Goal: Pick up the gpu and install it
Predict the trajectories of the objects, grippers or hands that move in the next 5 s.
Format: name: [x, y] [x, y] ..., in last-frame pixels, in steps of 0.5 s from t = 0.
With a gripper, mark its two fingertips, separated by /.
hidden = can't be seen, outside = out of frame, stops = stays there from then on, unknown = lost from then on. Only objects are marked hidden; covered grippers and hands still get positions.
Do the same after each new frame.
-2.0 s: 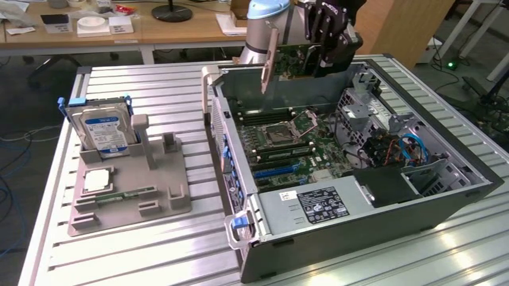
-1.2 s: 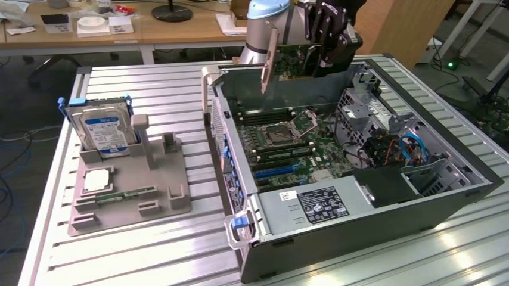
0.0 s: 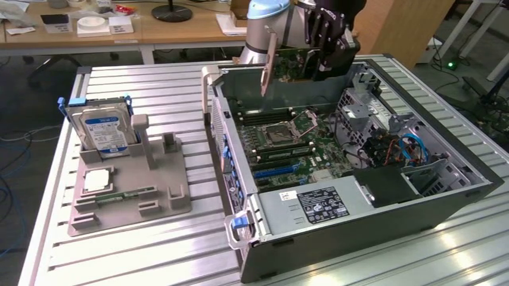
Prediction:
green graphics card: [307, 65] [306, 67] [305, 70] [303, 73] [301, 76] [299, 80] [297, 83] [294, 87] [293, 89] [294, 92] [293, 95]
gripper: [312, 72]/[317, 79] [312, 75]/[317, 81] [311, 78]/[316, 84] [311, 82]/[315, 88] [310, 85]/[314, 91] [307, 87]/[310, 93] [307, 90]/[310, 96] [304, 93]/[307, 100] [300, 96]/[304, 103] [302, 100]/[305, 106] [301, 102]/[304, 109]

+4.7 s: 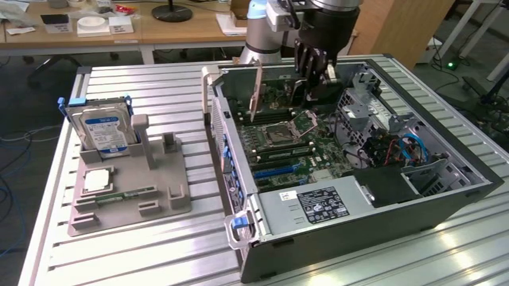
green graphics card: [294, 93] [292, 97] [290, 102] [289, 106] [290, 110] [290, 115] [290, 120] [289, 123] [288, 127] [288, 129] [287, 131]
gripper: [302, 100]/[305, 107] [300, 104]/[303, 111] [298, 108]/[302, 114] [297, 111]/[300, 118] [296, 115]/[299, 122] [297, 121]/[300, 128] [297, 126]/[300, 132] [296, 129]/[299, 136] [295, 132]/[298, 139] [294, 134]/[297, 141] [293, 136]/[296, 143]

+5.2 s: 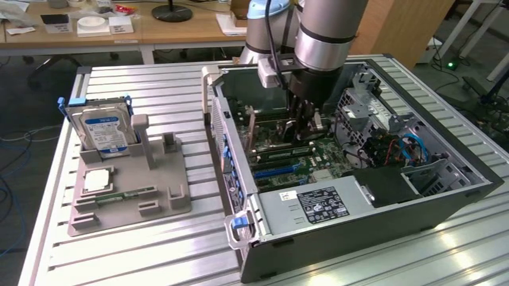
green graphics card: [286, 132] [285, 134] [284, 137] [283, 140] [283, 141] [282, 143] [282, 145] [281, 146] stops
gripper: [294, 137]/[297, 144] [294, 139]/[297, 146] [291, 142]/[294, 149] [289, 145]/[292, 152] [288, 147]/[291, 155] [288, 149]/[291, 157] [288, 150]/[291, 157] [287, 151]/[290, 158] [286, 154]/[289, 161] stops

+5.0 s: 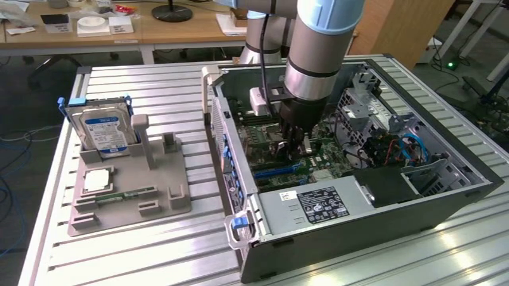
green graphics card: [281, 150] [280, 152] [280, 154] [279, 156] [278, 157] stops
gripper: [286, 155]/[289, 162] [285, 157]/[288, 164] [285, 158]/[287, 165] [284, 160]/[287, 167] [283, 161]/[286, 168] [282, 162]/[285, 169] stops

